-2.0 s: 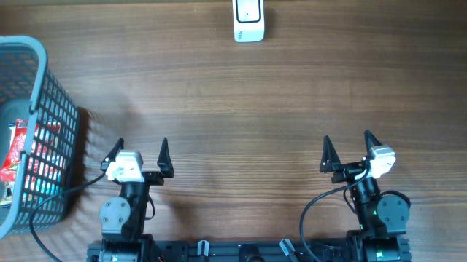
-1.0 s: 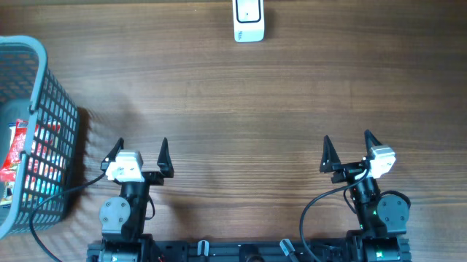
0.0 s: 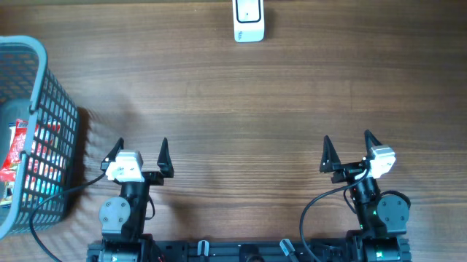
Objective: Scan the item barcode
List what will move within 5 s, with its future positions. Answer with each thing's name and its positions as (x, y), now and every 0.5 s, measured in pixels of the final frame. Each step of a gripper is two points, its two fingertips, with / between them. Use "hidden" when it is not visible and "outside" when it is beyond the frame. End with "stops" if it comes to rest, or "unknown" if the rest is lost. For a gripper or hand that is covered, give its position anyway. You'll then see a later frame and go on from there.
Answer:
robot's left gripper: (124, 139)/(163, 139) (124, 139)/(163, 139) (124, 139)/(163, 139) (172, 137)/(198, 165) (82, 77)/(135, 75) outside outside (11, 162)/(33, 130) (23, 159)/(39, 135) (31, 137)/(31, 137) outside

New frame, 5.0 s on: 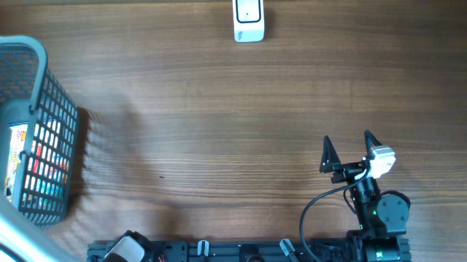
red snack packet: hidden (200, 83) (229, 128) stops
small orange pack: (53, 167) (53, 167) (53, 167) (53, 167) (53, 167) hidden (3, 116) (80, 42) (248, 121) (278, 159) (277, 162)
small teal pack: (44, 188) (44, 188) (44, 188) (44, 188) hidden hidden (44, 201) (44, 201) (44, 201) hidden (44, 201)
robot's left gripper: outside (196, 84)/(196, 84) (196, 95)/(231, 86) outside (40, 188)/(51, 153) (51, 179)/(51, 178) (2, 132)/(2, 131) (62, 38)/(62, 37) (246, 113)/(254, 111) (169, 56)/(205, 41) outside

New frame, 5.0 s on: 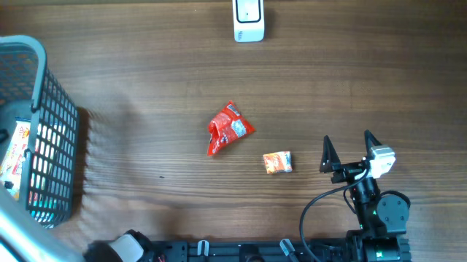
small teal pack: (44, 201) (44, 201) (44, 192) (45, 178) (44, 165) (29, 138) (39, 78) (177, 80) (250, 119) (262, 124) (273, 129)
robot's left gripper: outside (4, 223)/(4, 189) (42, 224)/(42, 200) (47, 202)/(48, 176) (49, 193)/(52, 160) (53, 165)/(53, 165) outside (176, 67)/(176, 67) (262, 127)/(273, 127) (105, 82)/(146, 59) outside

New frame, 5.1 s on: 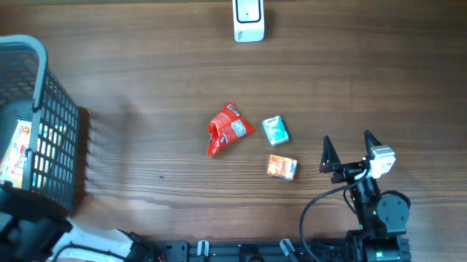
red snack packet: (229, 128) (229, 128) (229, 128) (229, 128) (229, 128) (229, 128) (229, 128) (229, 128) (226, 130) (217, 131) (206, 134)
large cream printed packet: (28, 161) (31, 158) (35, 149) (3, 77) (91, 82) (179, 87) (250, 91) stops
robot's left gripper: outside (34, 197)/(29, 164) (37, 172)/(37, 167) outside (171, 84)/(171, 84) (205, 108)/(237, 97) (63, 108)/(99, 74) (132, 125)/(169, 105) (227, 121)/(227, 121) (209, 134)/(209, 134) (199, 129)/(199, 129)

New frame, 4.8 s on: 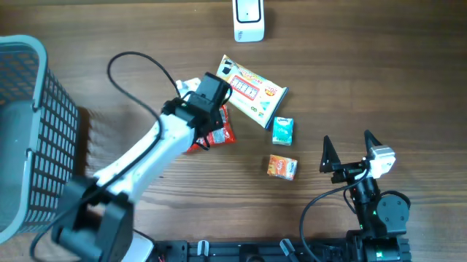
red snack packet: (210, 131) (201, 138) (191, 139) (181, 140) (177, 141) (180, 141) (194, 136) (207, 138) (215, 147) (224, 156) (213, 161)
small orange pack: (282, 167) (282, 167) (282, 167) (282, 167) (282, 167) (282, 167) (282, 167) (285, 168) (289, 170) (293, 172) (294, 172)
robot's left gripper: (202, 119)/(202, 119) (199, 118)/(199, 118) (187, 133)/(187, 133) (176, 134)/(176, 134) (183, 112)/(183, 112) (256, 146)/(256, 146) (160, 127)/(160, 127) (232, 144)/(232, 144) (242, 157)/(242, 157) (206, 145)/(206, 145) (199, 136)/(199, 136)

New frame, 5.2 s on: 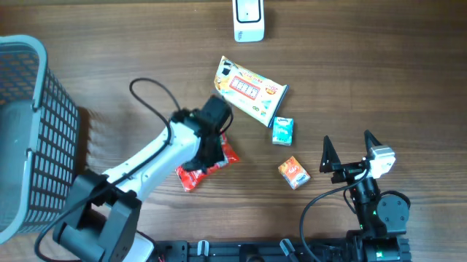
red snack packet: (207, 162) (223, 148) (223, 148) (223, 148) (223, 148) (223, 148) (223, 148) (225, 149) (226, 151) (222, 144) (221, 122)
robot's left gripper: (206, 162)/(207, 162) (248, 136)/(248, 136) (145, 130)/(180, 110) (139, 136)/(173, 114) (139, 136)/(174, 114) (139, 132)/(174, 111) (180, 147)/(185, 146) (209, 153)/(209, 153) (210, 153)/(210, 153) (207, 153)/(207, 153) (170, 147)/(200, 131)
robot's right gripper: (327, 137)/(364, 132) (327, 137)/(364, 132) (327, 137)/(365, 132) (317, 157)/(324, 136) (227, 156)/(248, 163) (233, 141)/(259, 149) (234, 141)/(260, 149) (231, 143)/(254, 154) (220, 153)/(238, 162) (226, 159)/(229, 160) (234, 136)/(236, 132)

